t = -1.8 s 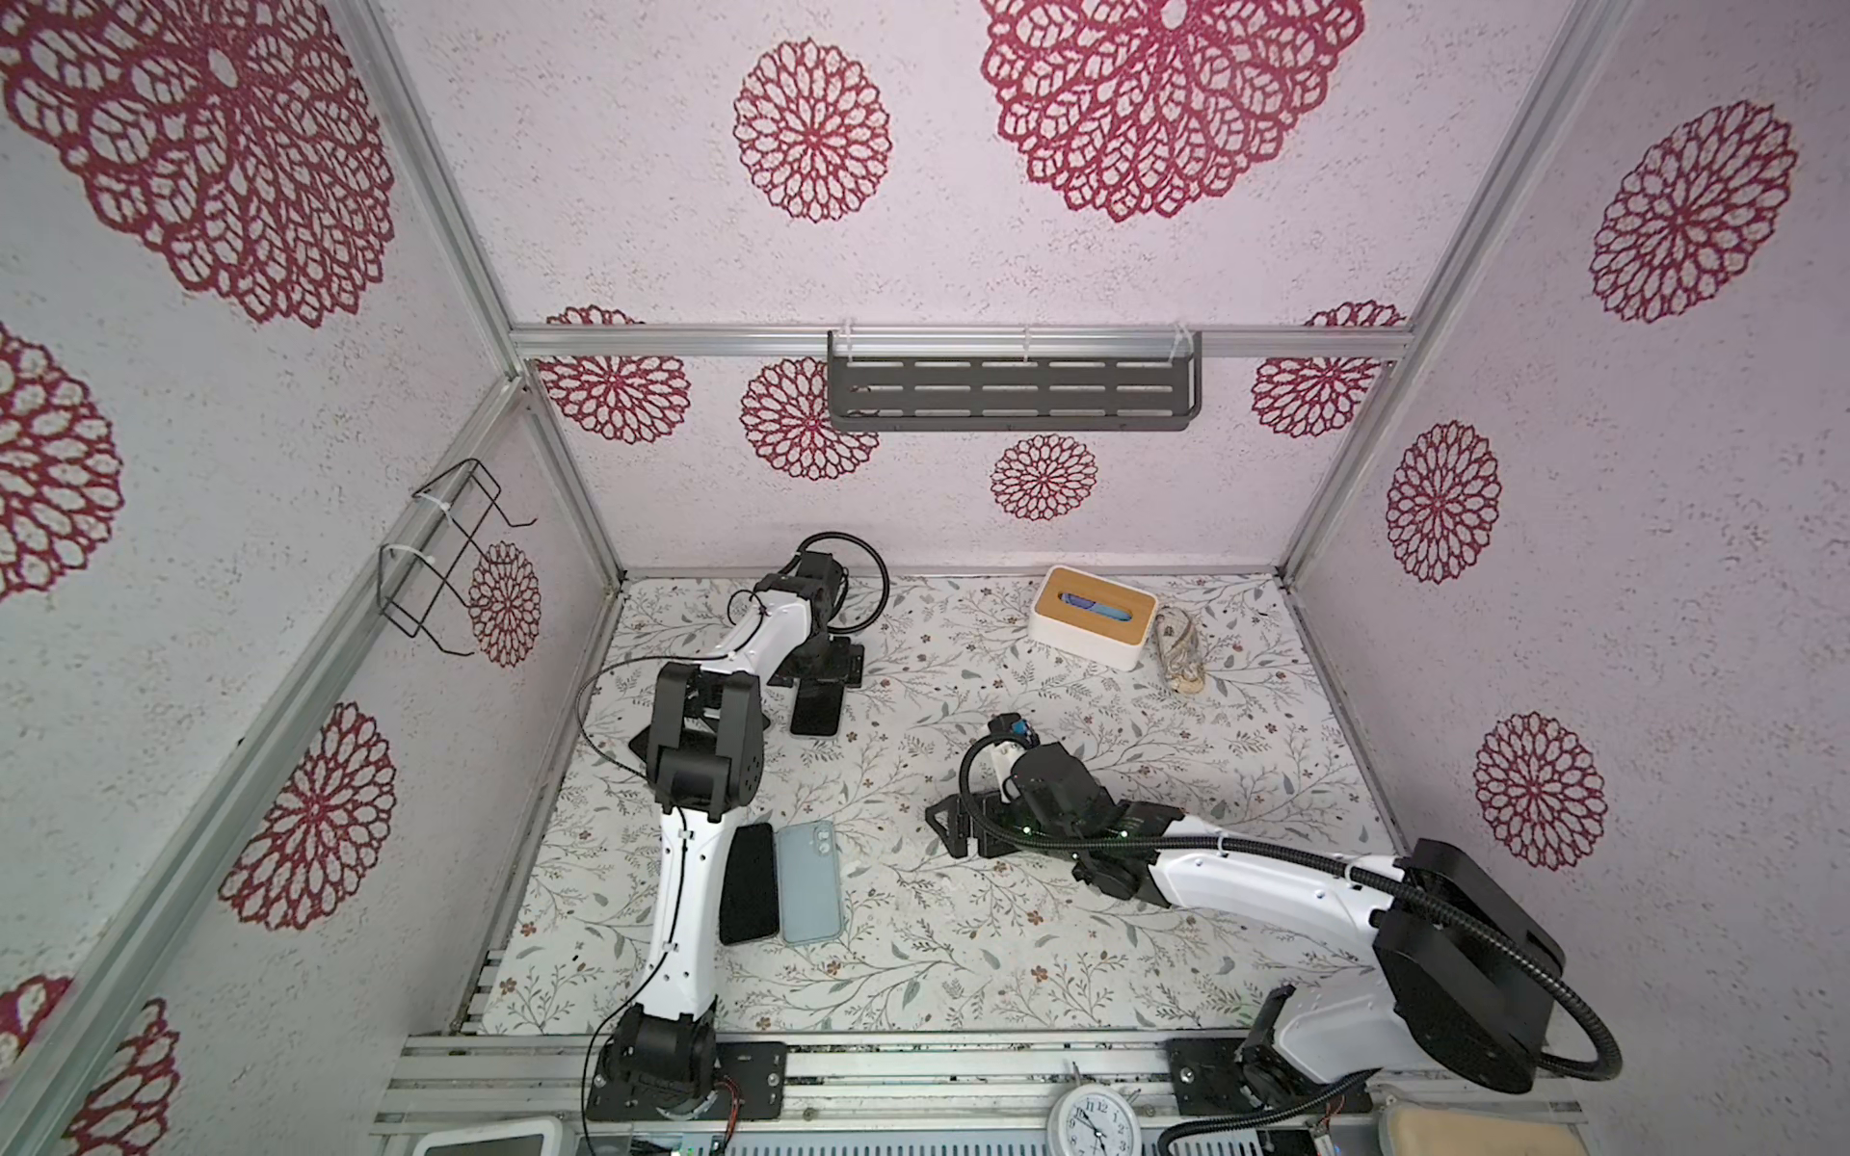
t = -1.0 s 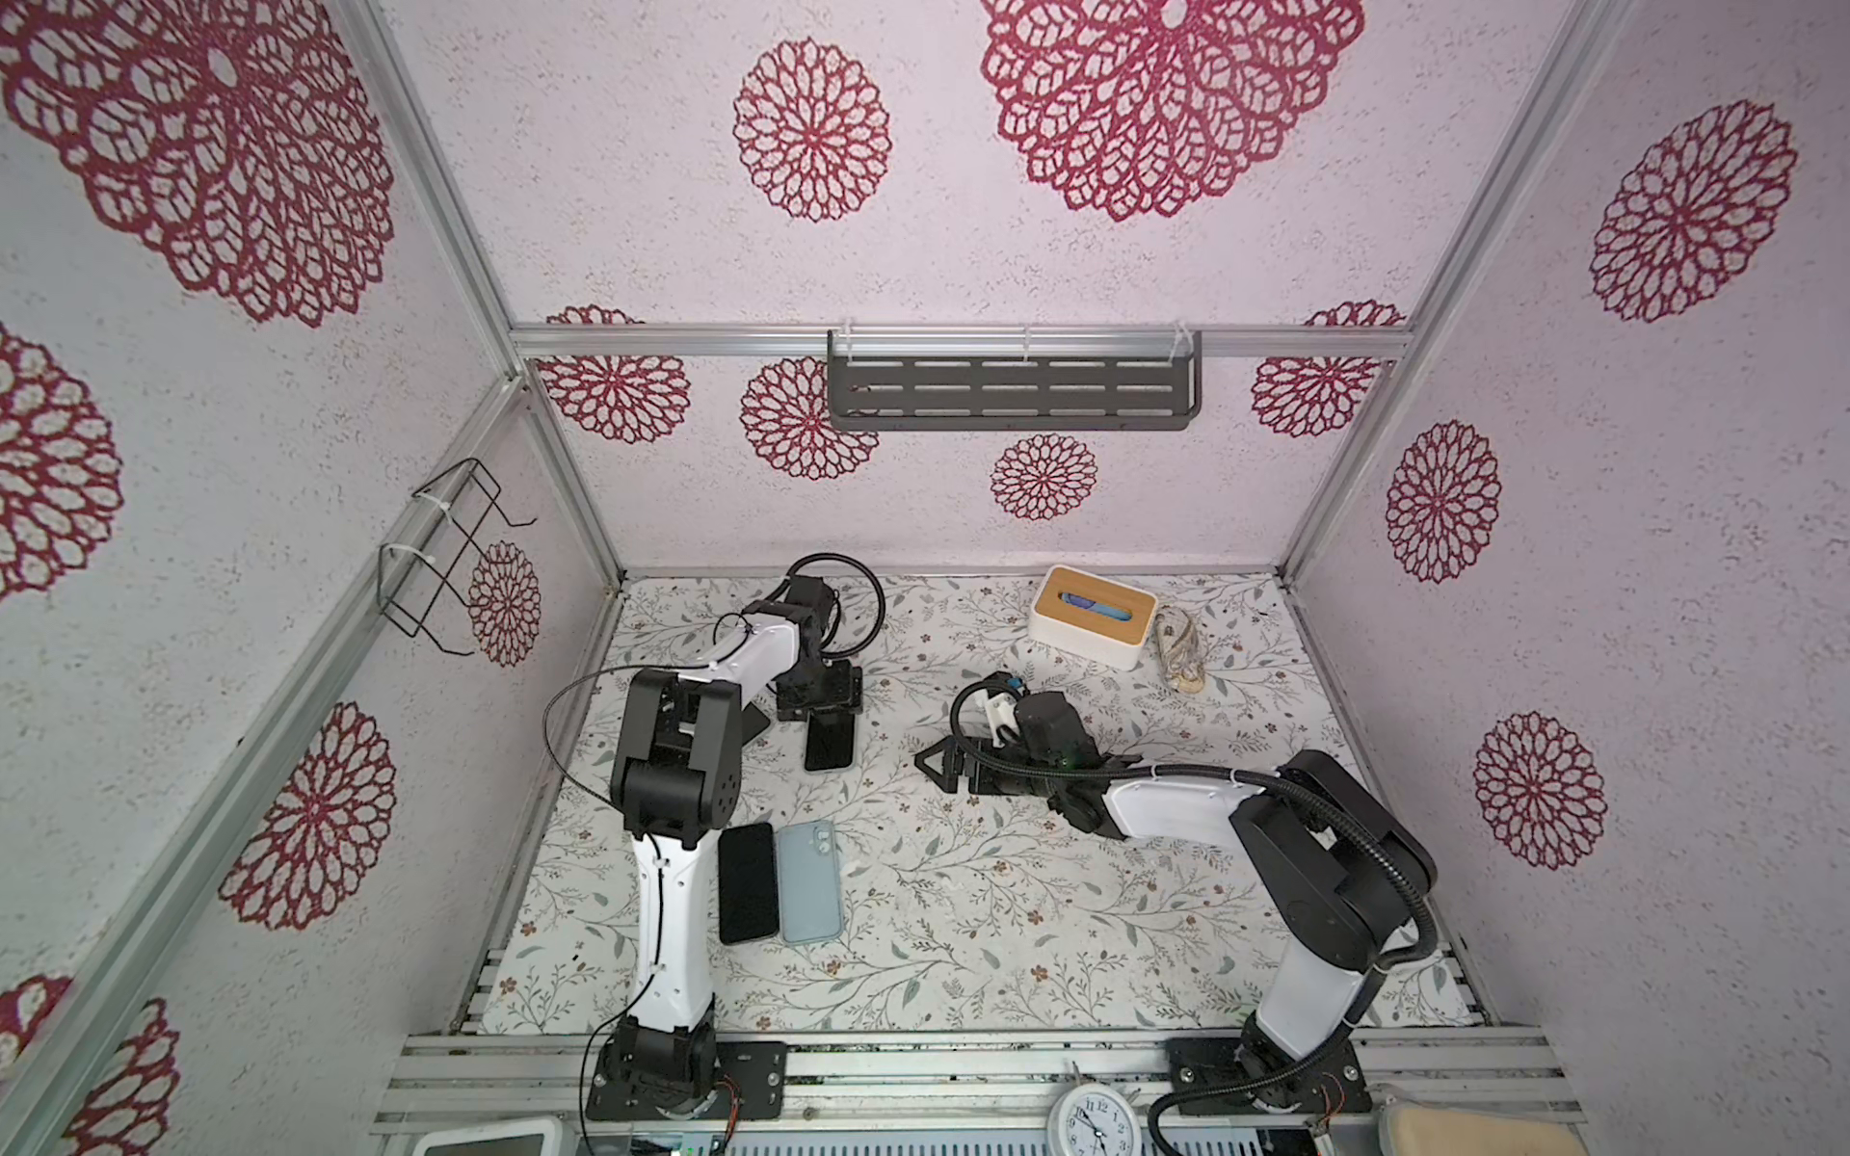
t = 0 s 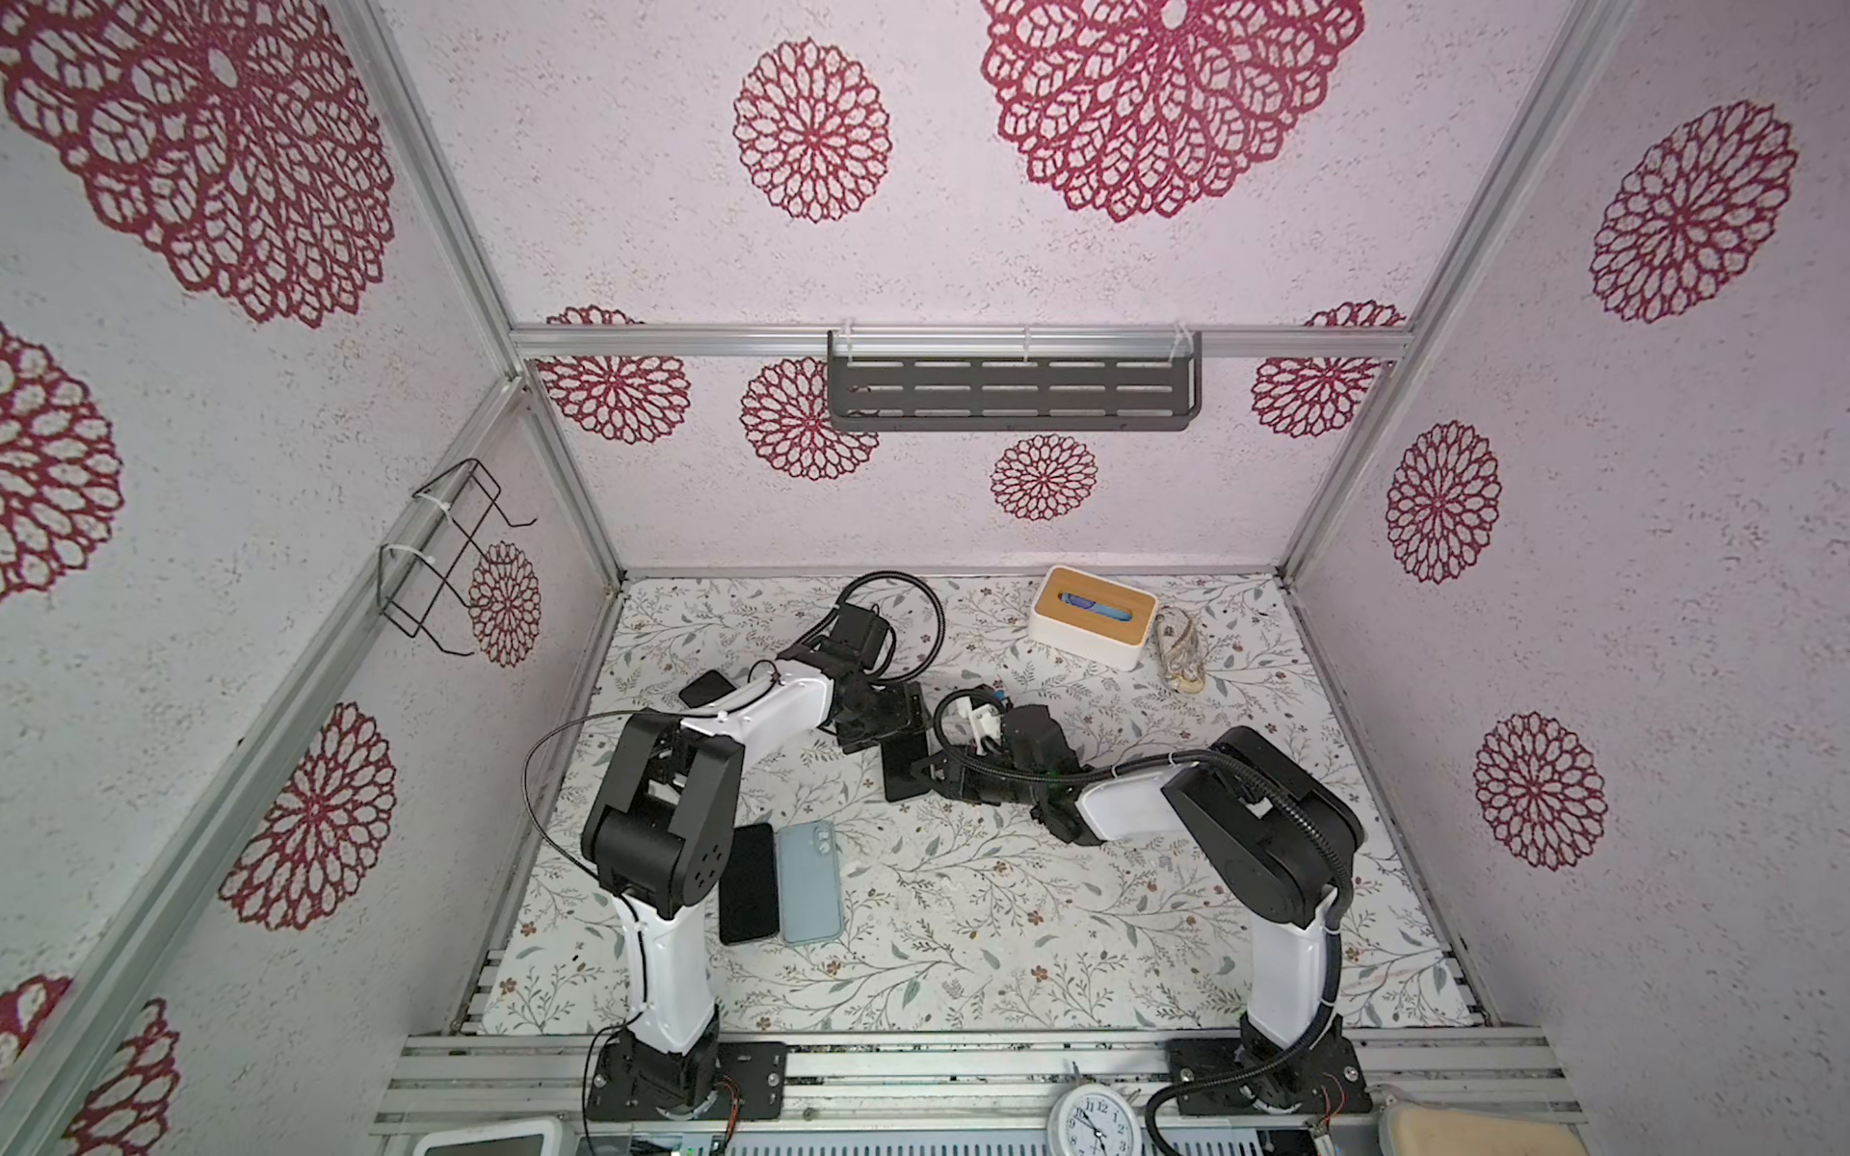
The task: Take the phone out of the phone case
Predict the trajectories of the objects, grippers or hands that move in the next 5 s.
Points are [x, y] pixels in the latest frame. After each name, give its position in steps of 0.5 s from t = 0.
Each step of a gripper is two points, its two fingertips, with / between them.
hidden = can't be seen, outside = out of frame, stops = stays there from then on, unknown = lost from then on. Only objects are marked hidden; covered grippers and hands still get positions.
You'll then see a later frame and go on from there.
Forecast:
black smartphone: [905, 757] [967, 722] [1010, 689] [1014, 715] [1015, 734] [1003, 708] [981, 679] [960, 650] [960, 662] stops
light blue phone case: [905, 757] [967, 722] [1010, 689] [1014, 715] [1015, 734] [1003, 708] [981, 679] [960, 650] [960, 662] stops
robot's left gripper: [883, 740]/[931, 724] [884, 729]/[940, 708] [941, 706]/[976, 717] [977, 703]/[995, 718] [998, 703]/[1003, 710] [982, 684]/[986, 685] [934, 654]/[939, 655] [934, 650]/[938, 650] [932, 663]/[934, 663] stops
robot's right gripper: [913, 768]/[924, 771] [951, 774]/[955, 774] [1032, 708]/[1034, 707] [1036, 752]/[1036, 751] [1037, 769]/[1037, 767] [1037, 773]/[1045, 754] [1034, 786]/[1042, 763] [1032, 765]/[1033, 744] [1023, 738]/[1023, 727] stops

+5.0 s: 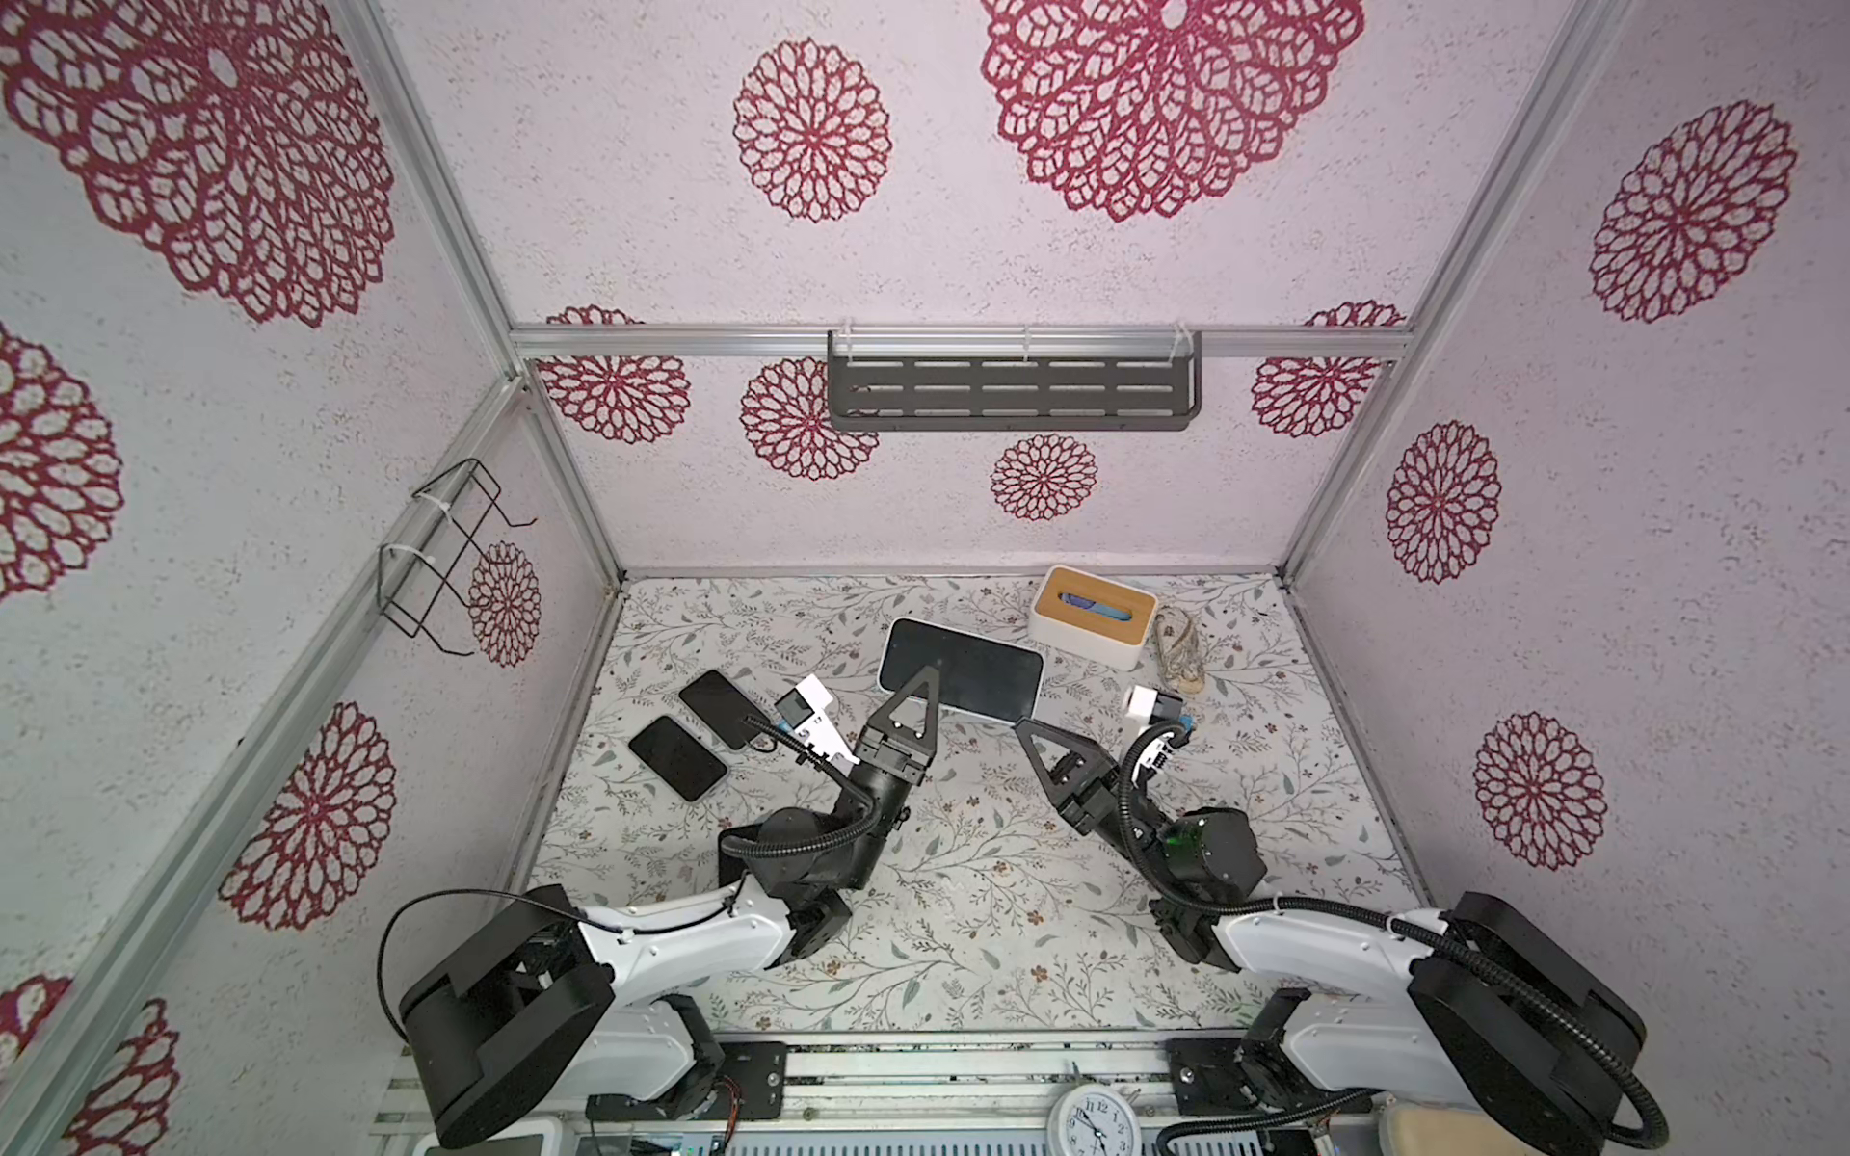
black smartphone: [963, 670] [939, 658] [921, 650] [931, 661] [932, 671] [916, 673] [905, 670] [906, 670] [907, 670] [905, 670] [930, 658]
light blue phone case: [963, 670] [939, 658] [921, 650] [931, 661] [932, 671] [916, 673] [905, 670] [906, 670] [907, 670] [905, 670] [930, 658]
robot's left gripper: [934, 673]/[935, 672] [938, 663]/[938, 660] [887, 641]/[888, 637] [927, 630]/[930, 629] [912, 668]/[914, 666] [875, 672]/[876, 671] [880, 676]/[881, 675] [883, 678]/[884, 677] [881, 677]/[882, 676] [881, 677]/[882, 676] [892, 664]/[893, 661]
robot's right gripper: [1020, 724]/[1019, 721] [1018, 734]/[1018, 730] [1054, 772]/[1075, 740] [1043, 786]/[1059, 745] [1016, 778]/[1021, 748] [994, 749]/[998, 728] [992, 731]/[994, 711] [964, 699]/[964, 690] [966, 712]/[965, 701] [971, 713]/[971, 707] [984, 715]/[983, 711]

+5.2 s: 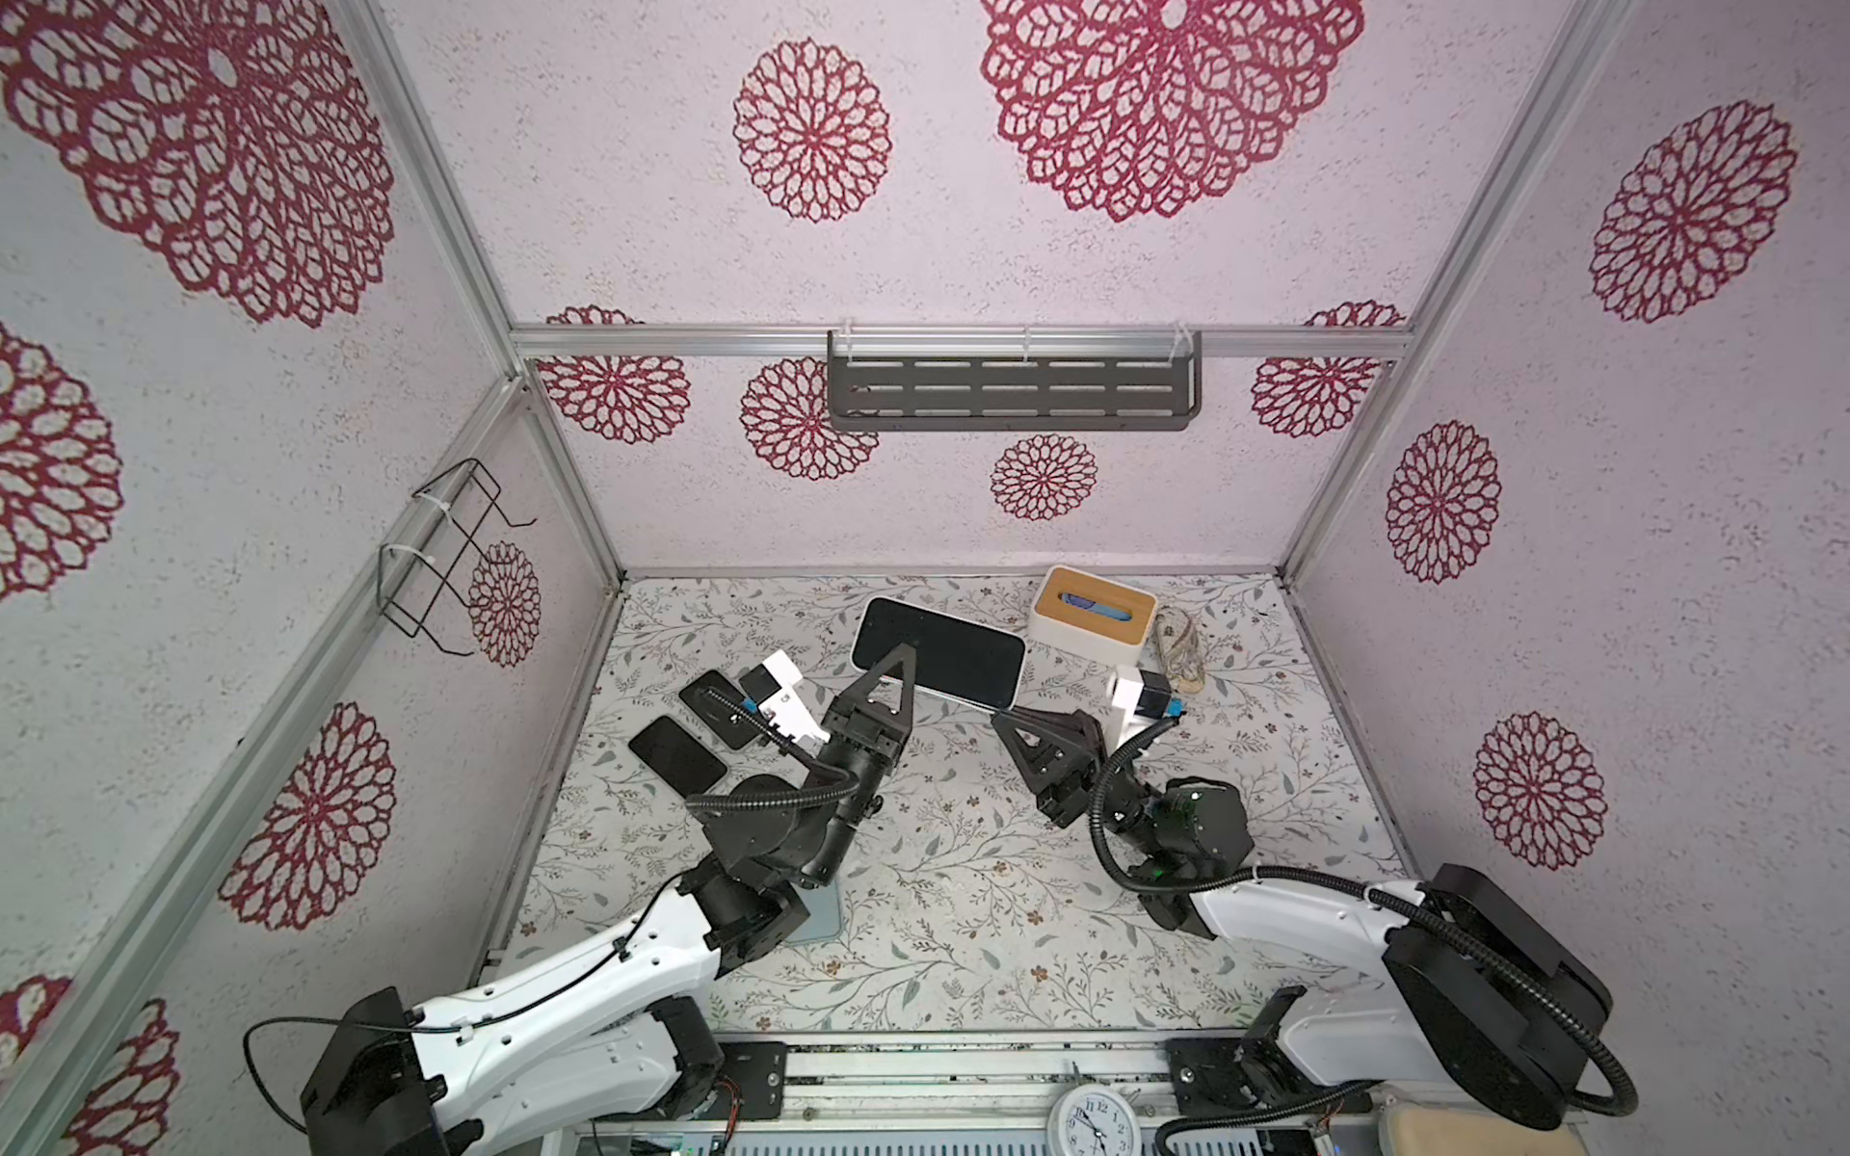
black smartphone: [939, 653] [942, 645] [953, 643] [953, 644] [946, 642] [952, 642] [978, 651] stops
light blue phone case: [939, 653] [942, 645] [953, 643] [953, 644] [946, 642] [952, 642] [978, 651] stops
robot's left gripper: [906, 651]/[906, 648] [913, 640]/[914, 635] [931, 646]/[932, 641] [925, 643]/[925, 639] [920, 644]/[921, 640] [921, 640]/[922, 635] [952, 646]/[953, 641] [941, 641]/[942, 637] stops
robot's right gripper: [994, 719]/[994, 714] [1009, 709]/[1009, 702] [1015, 741]/[1014, 701] [1010, 707]/[1008, 681] [1006, 696]/[1005, 682] [1005, 697]/[1004, 691] [1019, 668]/[1020, 666] [1043, 736]/[1049, 696] [1017, 734]/[1014, 698] stops

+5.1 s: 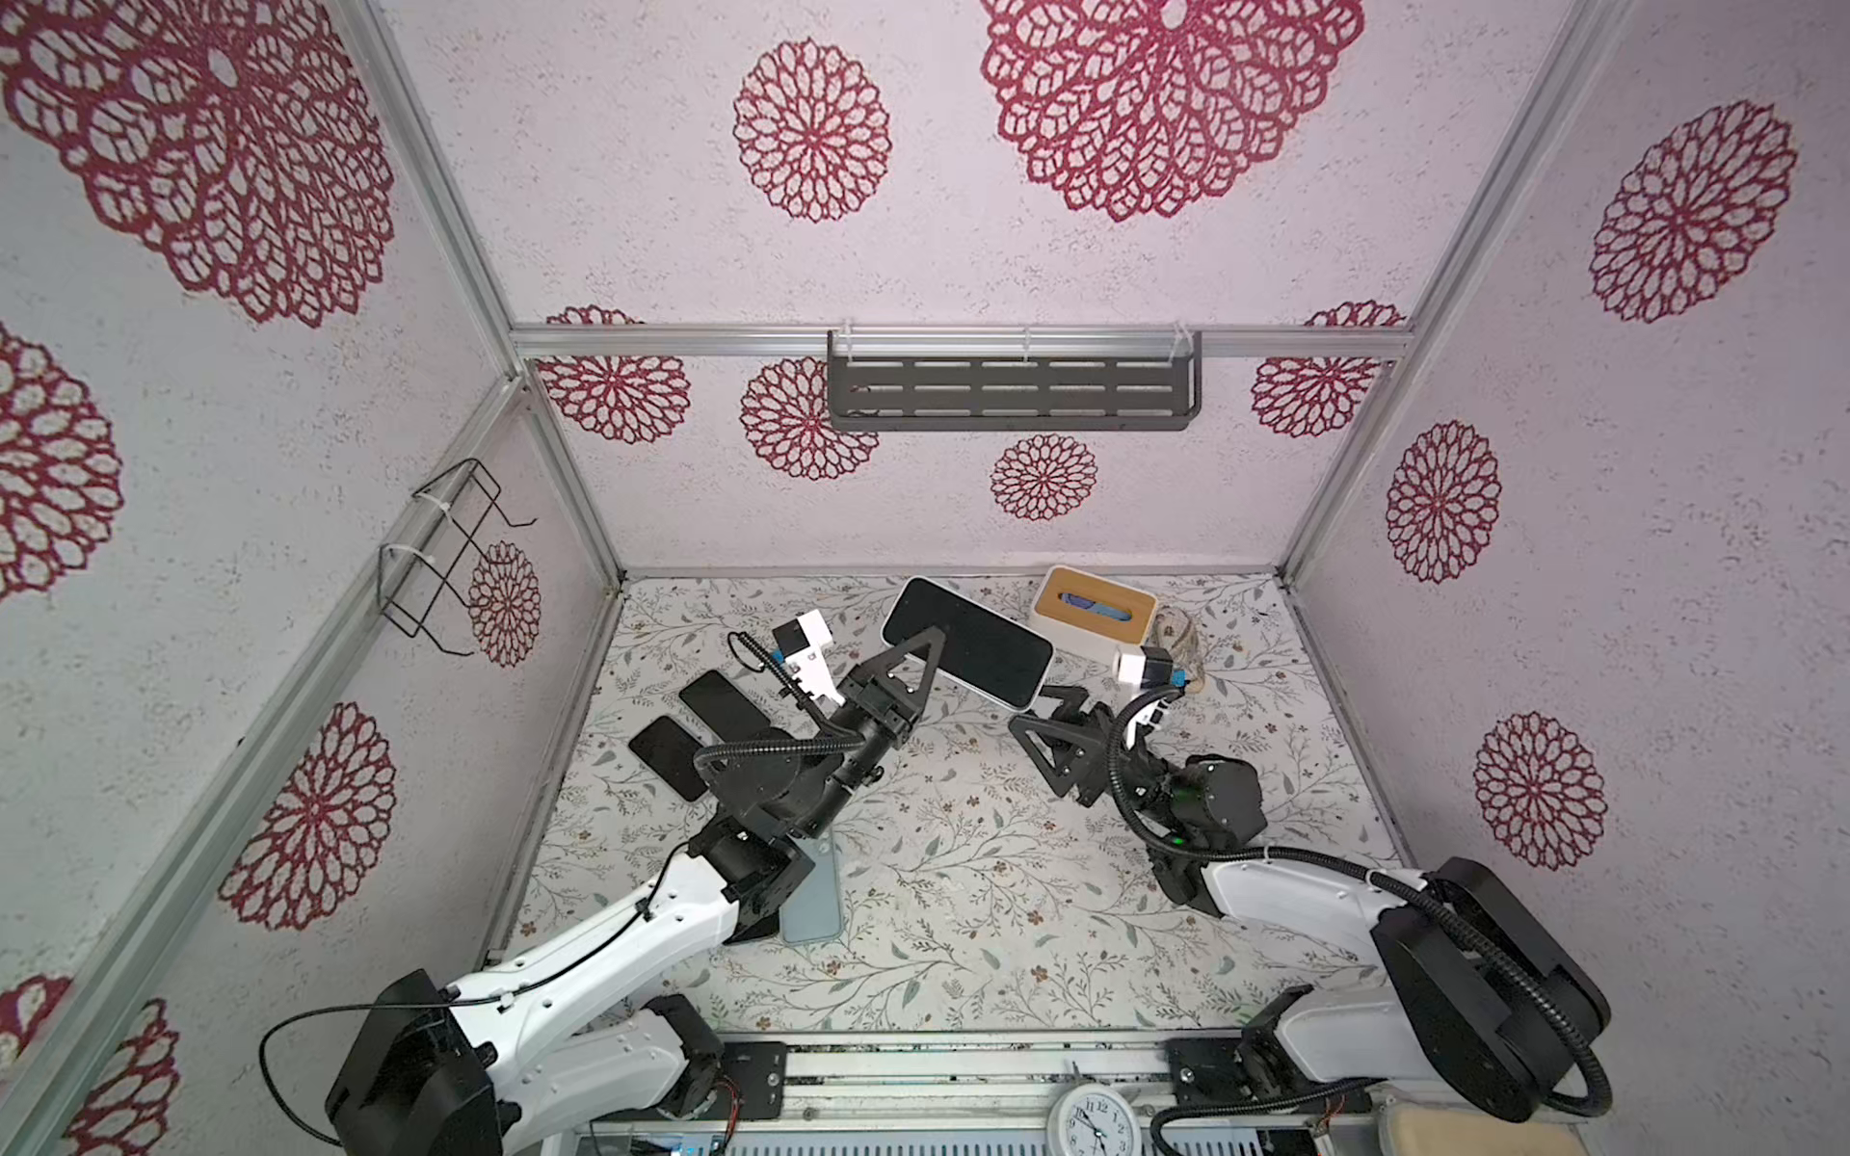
black smartphone: [968, 642] [971, 637] [959, 628] [959, 630] [925, 640] [935, 670] [952, 702] [957, 708] stops
light blue phone case: [968, 642] [971, 637] [959, 628] [959, 630] [925, 640] [935, 670] [952, 702] [957, 708] stops
robot's left gripper: [939, 637]/[940, 634] [944, 634]/[945, 631] [936, 628]/[937, 625] [933, 628]/[935, 625] [883, 595]/[886, 595] [935, 694]/[937, 696] stops
robot's right gripper: [1014, 720]/[1009, 688] [1018, 712]/[1013, 684] [1009, 698]/[1003, 677] [1005, 690]/[999, 677] [1065, 723]/[1080, 699] [1022, 804]/[1028, 768] [1012, 796]/[1009, 762] [1009, 791]/[1003, 764] [1014, 790]/[1008, 763] [1000, 790]/[997, 773] [996, 792]/[994, 785]

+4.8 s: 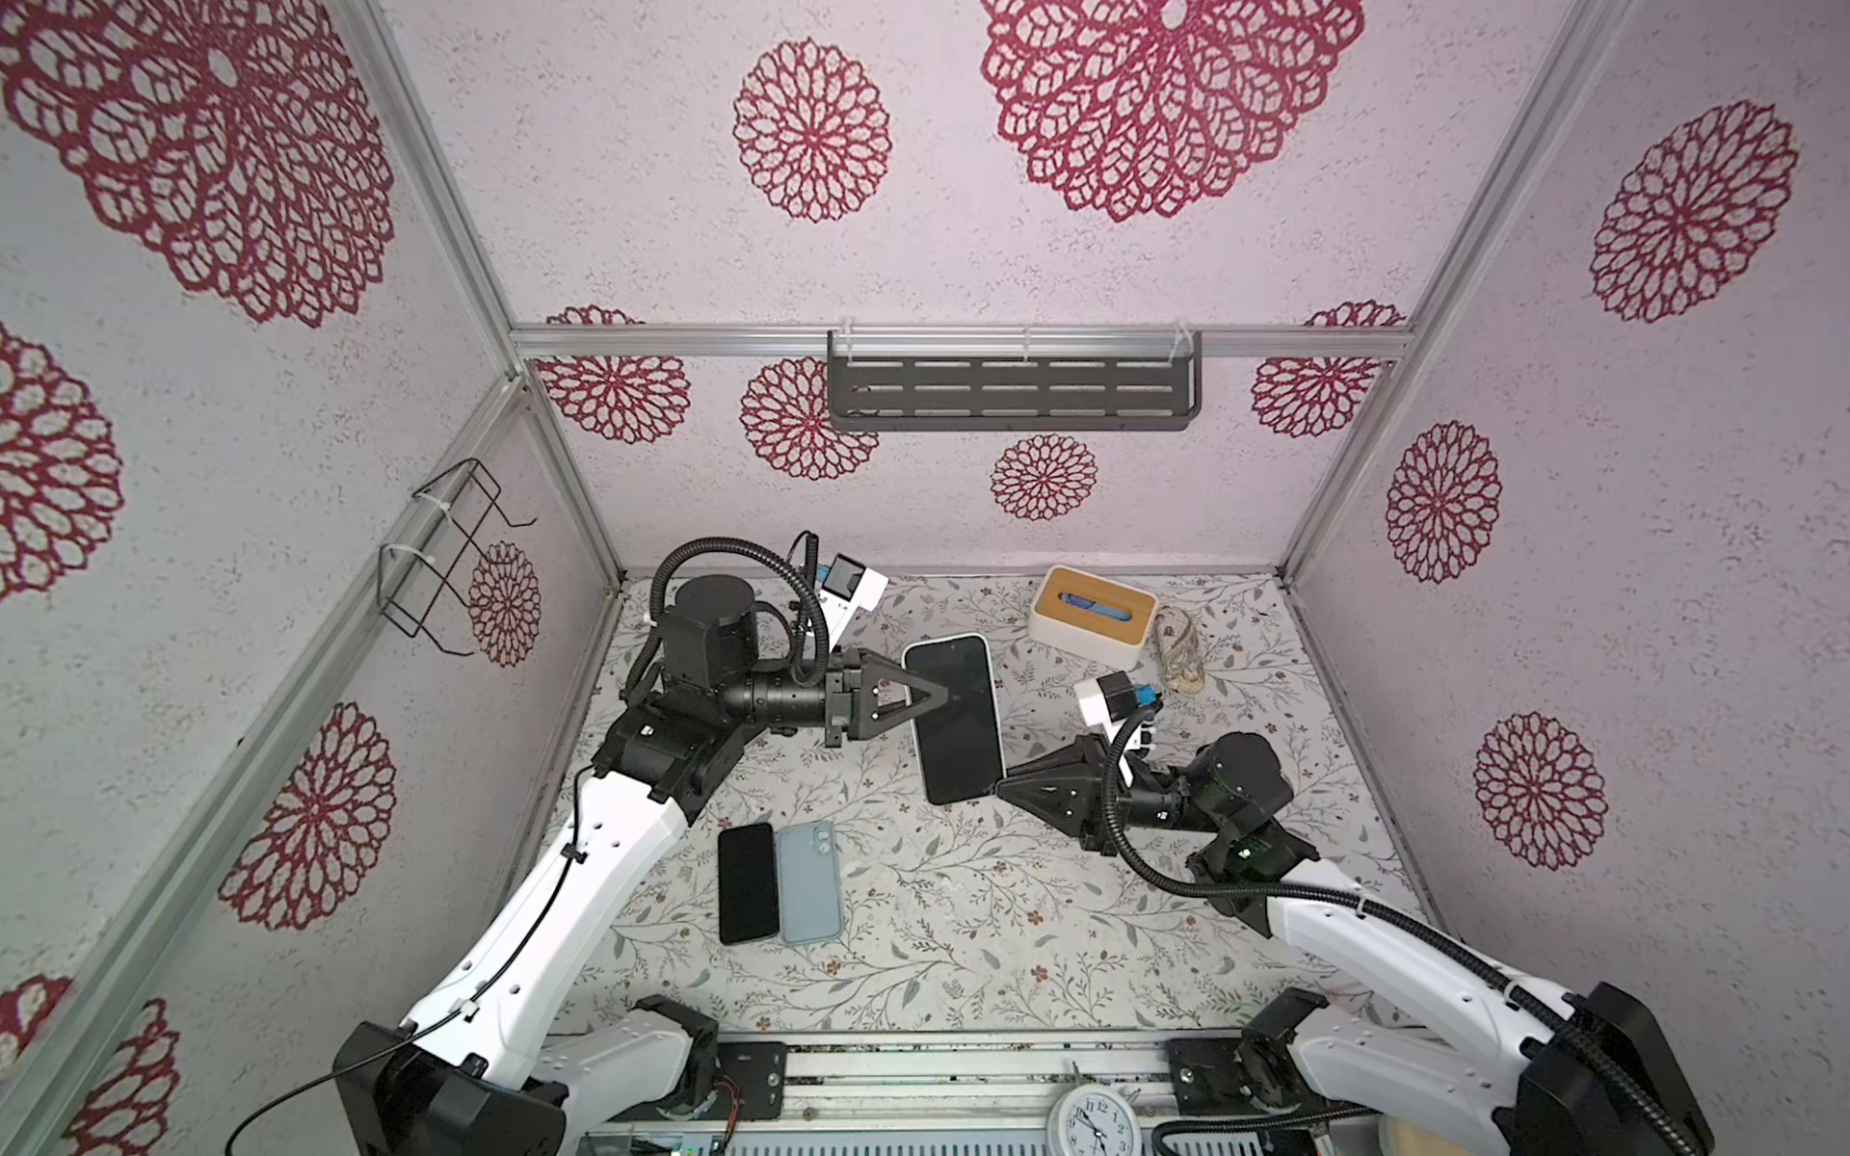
black smartphone: [954, 720] [954, 725] [960, 722] [974, 720] [978, 687] [991, 659] [1004, 656] [1008, 656] [1014, 663] [1020, 679] [1028, 715]
light blue phone case: [954, 720] [954, 725] [960, 722] [974, 720] [978, 687] [991, 659] [1004, 656] [1008, 656] [1014, 663] [1020, 679] [1028, 715]
robot's left gripper: [943, 691]/[944, 694] [946, 695]/[947, 699] [959, 689]/[961, 693] [977, 686]/[979, 690] [954, 660]/[958, 662] [977, 627]/[980, 625] [988, 620]/[989, 619] [993, 623]/[994, 621] [1003, 627]/[1004, 625] [1005, 645]/[1007, 643] [1013, 675]/[1015, 673]
robot's right gripper: [998, 790]/[997, 783] [992, 802]/[990, 794] [982, 803]/[980, 794] [978, 776]/[977, 770] [1033, 799]/[1058, 742] [1024, 788]/[1036, 751] [1025, 763]/[1032, 734] [1033, 744]/[1036, 721] [1034, 738]/[1036, 719] [1041, 736]/[1040, 728] [1050, 758]/[1050, 757]

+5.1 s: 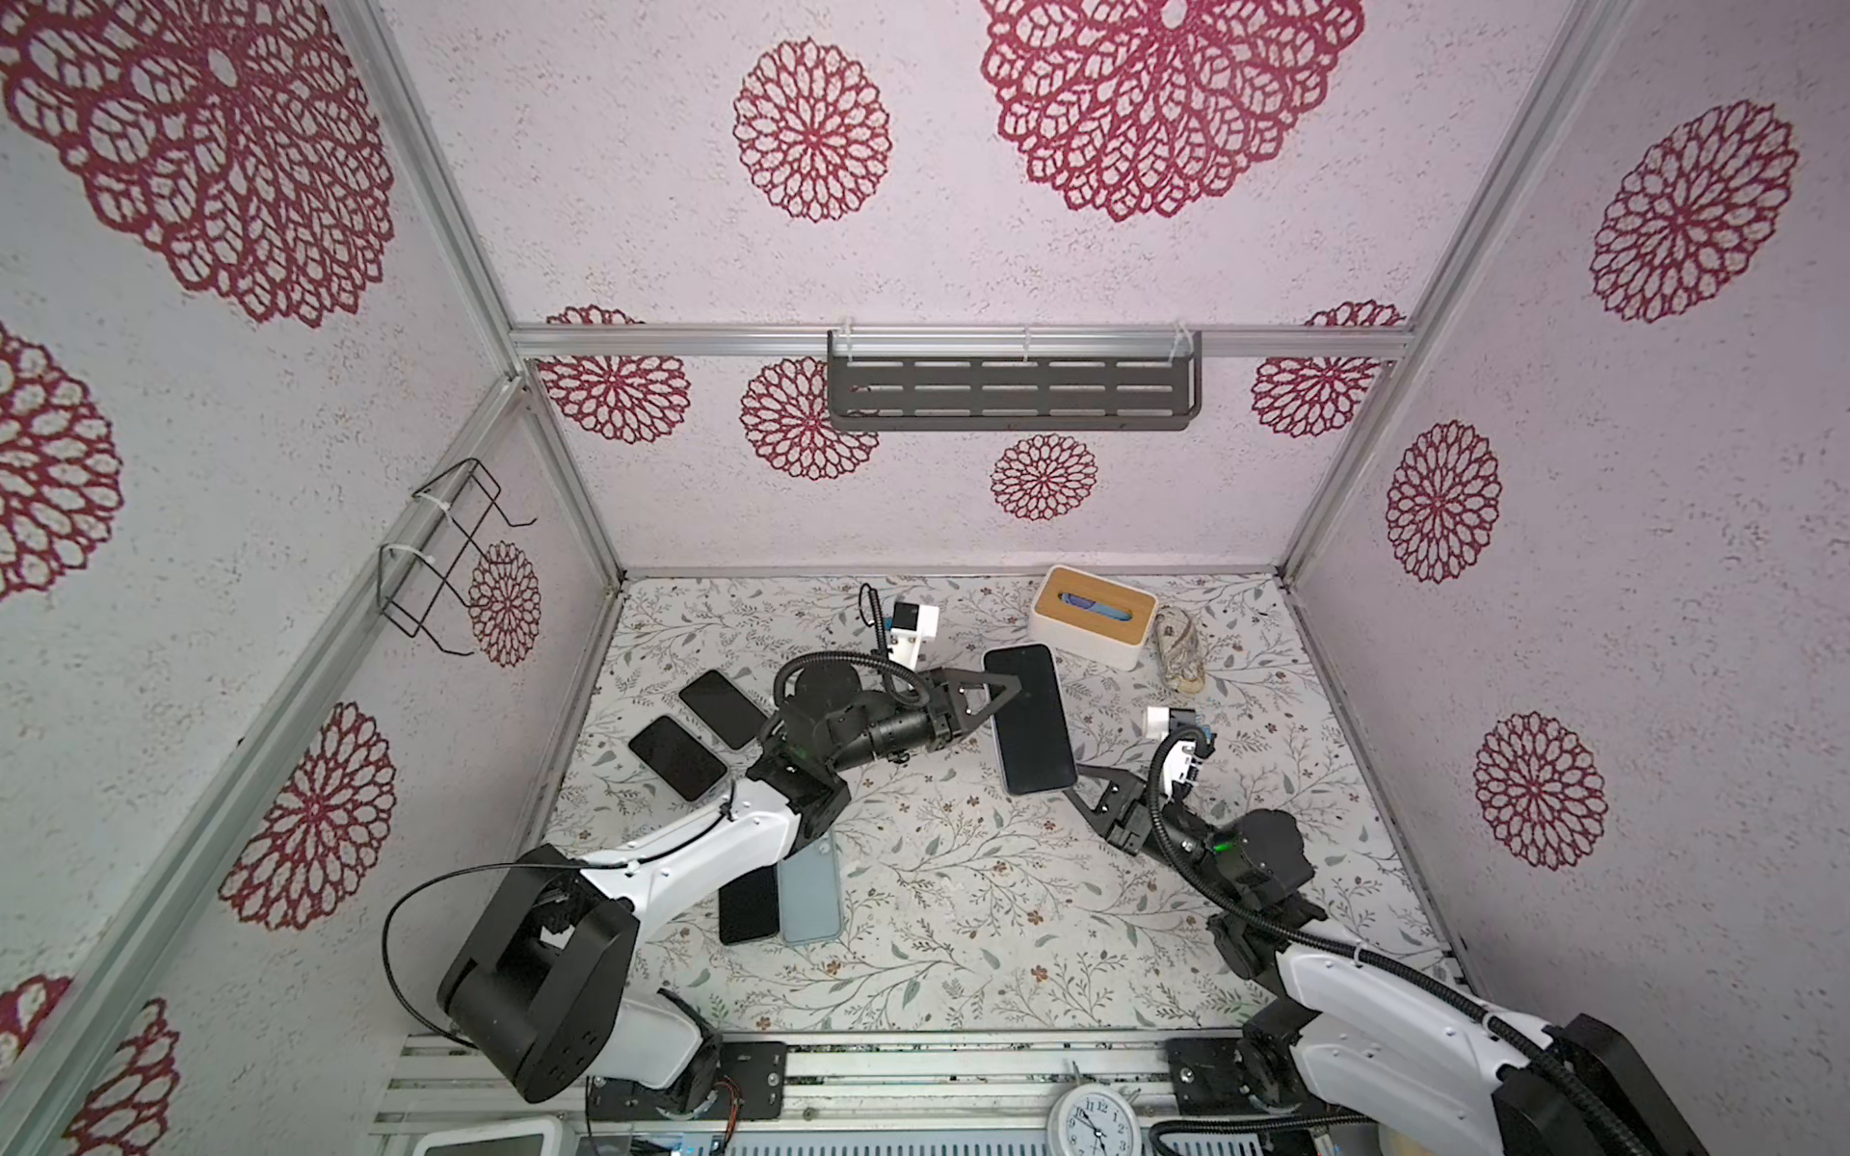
black smartphone: [1029, 720] [1037, 758] [1041, 784] [1044, 787] [1044, 791] [1046, 794] [1049, 798] hidden hidden [932, 854] [919, 856]
light blue phone case: [1029, 720] [1037, 759] [1042, 787] [1046, 790] [1048, 793] [1053, 798] [1061, 805] [1078, 816] [1063, 805] [1045, 809] [1027, 819]
robot's left gripper: [1012, 686]/[1015, 682] [995, 738]/[1026, 720] [1023, 752]/[1085, 787] [1014, 785]/[1061, 836] [1031, 797]/[1073, 848] [1040, 806]/[1065, 837] [1065, 805]/[1075, 817] [1064, 812]/[1070, 820] [1023, 808]/[1029, 816] [943, 827]/[949, 834] [923, 855]/[927, 862]
robot's right gripper: [1052, 767]/[1051, 766] [1056, 807]/[1057, 807] [1062, 823]/[1064, 825] [1064, 825]/[1065, 826] [1063, 826]/[1065, 828] [1065, 826]/[1066, 828] [1066, 824]/[1067, 826] [1067, 829]/[1068, 831] [1072, 842]/[1074, 844] [1073, 851]/[1075, 854] [1042, 865]/[1045, 868]

